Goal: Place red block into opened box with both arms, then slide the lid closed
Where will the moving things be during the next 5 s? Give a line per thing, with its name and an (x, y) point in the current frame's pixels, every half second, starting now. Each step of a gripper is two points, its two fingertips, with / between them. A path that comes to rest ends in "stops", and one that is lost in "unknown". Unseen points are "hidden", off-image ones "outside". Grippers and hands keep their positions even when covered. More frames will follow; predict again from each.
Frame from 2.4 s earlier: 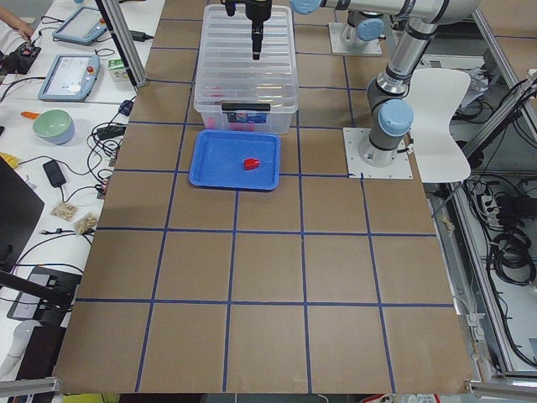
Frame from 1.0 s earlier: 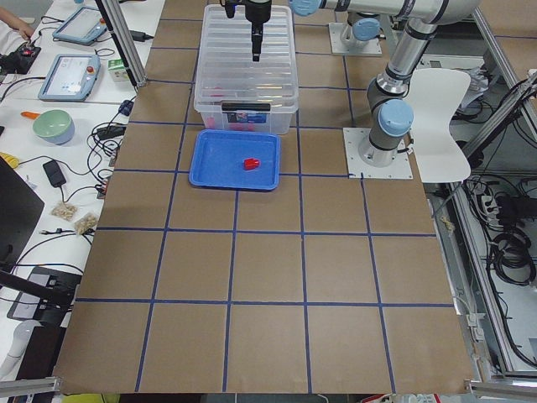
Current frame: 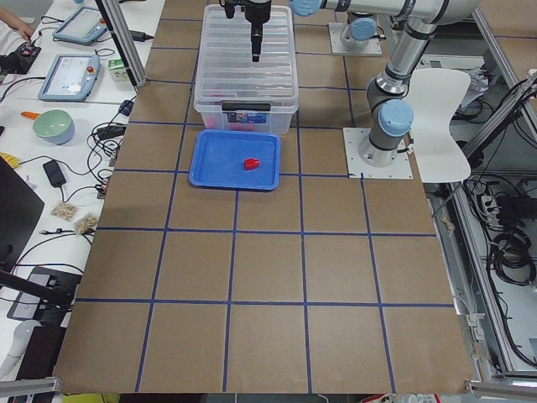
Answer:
red block: (251, 164) (251, 164) (251, 164) (251, 164) (251, 164) (251, 164) (251, 164) (251, 164) (251, 164) (246, 151) (238, 134)
clear ribbed box lid: (247, 54) (247, 47) (248, 39) (249, 31) (249, 23) (249, 18) stops
black gripper: (256, 62)/(256, 58) (254, 63)/(254, 59) (252, 64)/(253, 60) (249, 88)/(249, 84) (245, 118)/(245, 114) (244, 145)/(244, 140) (249, 166)/(249, 159) (251, 172)/(251, 165) (252, 169)/(252, 163) (247, 156)/(247, 151) (239, 139)/(239, 134)

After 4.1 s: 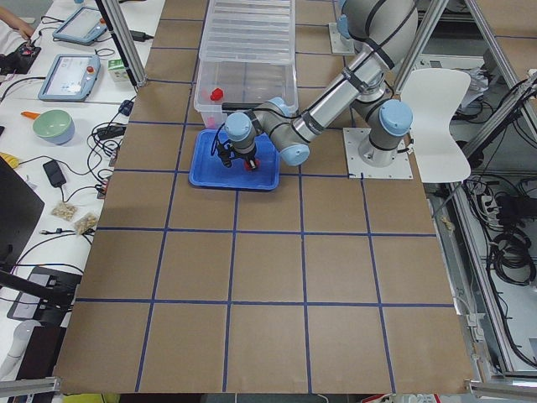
red block: (251, 164) (243, 146) (236, 129) (236, 118) (240, 109) (243, 100) (240, 116) (239, 125) stops
black gripper: (253, 169)/(253, 163) (245, 151)/(245, 146) (237, 134)/(237, 129) (237, 123)/(237, 118) (239, 113)/(239, 108) (241, 104)/(241, 99) (239, 103)/(240, 97) (233, 92)/(234, 86) (229, 76)/(229, 71) (235, 72)/(236, 67) (242, 68)/(242, 63)

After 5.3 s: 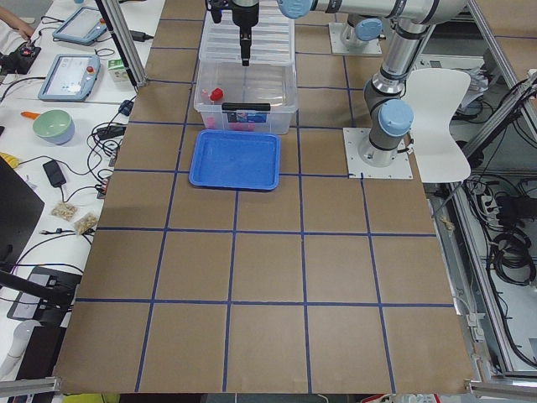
clear ribbed box lid: (249, 18) (249, 18) (249, 18) (249, 19) (249, 23) (248, 27) (248, 42) (247, 49) (247, 51) stops

